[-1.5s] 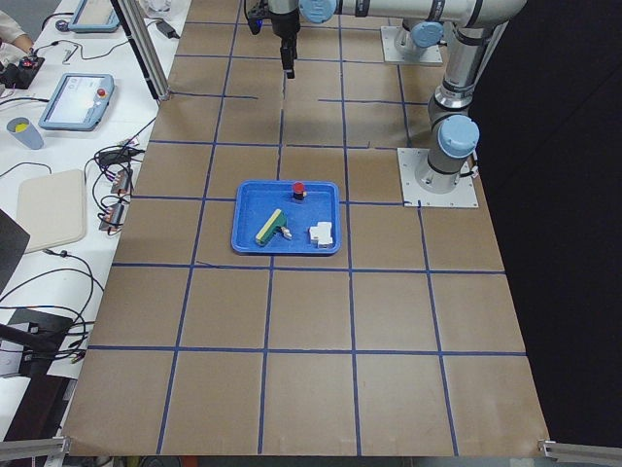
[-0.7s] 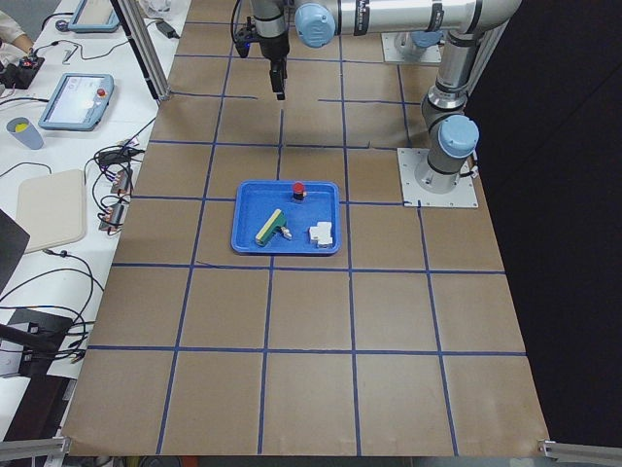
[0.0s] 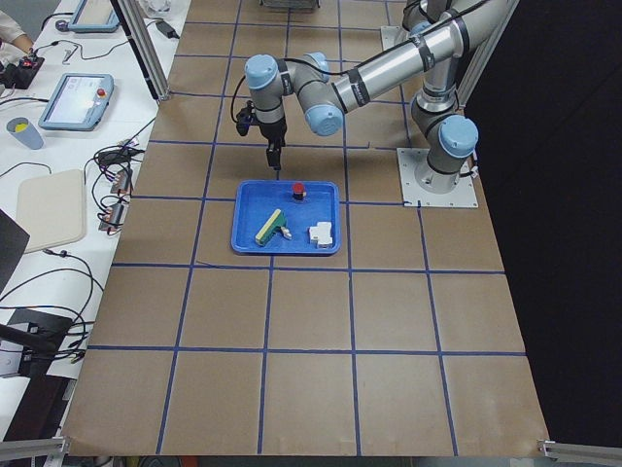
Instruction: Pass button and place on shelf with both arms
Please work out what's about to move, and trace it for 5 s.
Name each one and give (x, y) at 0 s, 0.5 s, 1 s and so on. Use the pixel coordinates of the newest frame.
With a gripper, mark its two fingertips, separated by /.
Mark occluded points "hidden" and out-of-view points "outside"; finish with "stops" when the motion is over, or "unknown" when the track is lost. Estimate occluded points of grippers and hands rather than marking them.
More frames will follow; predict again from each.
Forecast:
red push button: (298, 191) (298, 191) (298, 191) (298, 191) (292, 186) (287, 152) (282, 112) (278, 75) hidden hidden hidden
robot's left gripper: (279, 169)/(283, 147) (288, 186)/(293, 165) (298, 198)/(301, 176) (297, 199)/(299, 182) (291, 194)/(293, 183) (286, 160)/(287, 149) (281, 108)/(280, 96) (277, 68)/(276, 55) (282, 33)/(280, 19) (292, 9)/outside (301, 2)/outside

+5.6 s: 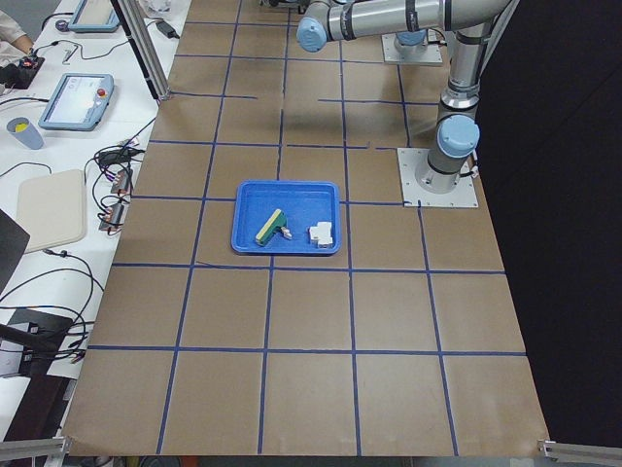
robot's left gripper: outside outside outside outside outside outside outside (289, 25)/outside (288, 58)/(281, 40) (290, 68)/(284, 52) (296, 65)/(289, 49)

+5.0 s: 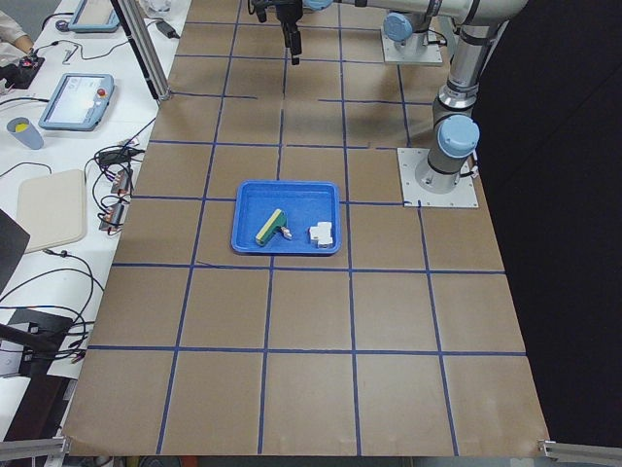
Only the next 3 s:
robot's left gripper: (296, 65)/(289, 49) (303, 61)/(296, 45) (306, 61)/(299, 45) (307, 59)/(300, 43) (308, 58)/(301, 41) (307, 62)/(299, 45) (300, 66)/(295, 48)

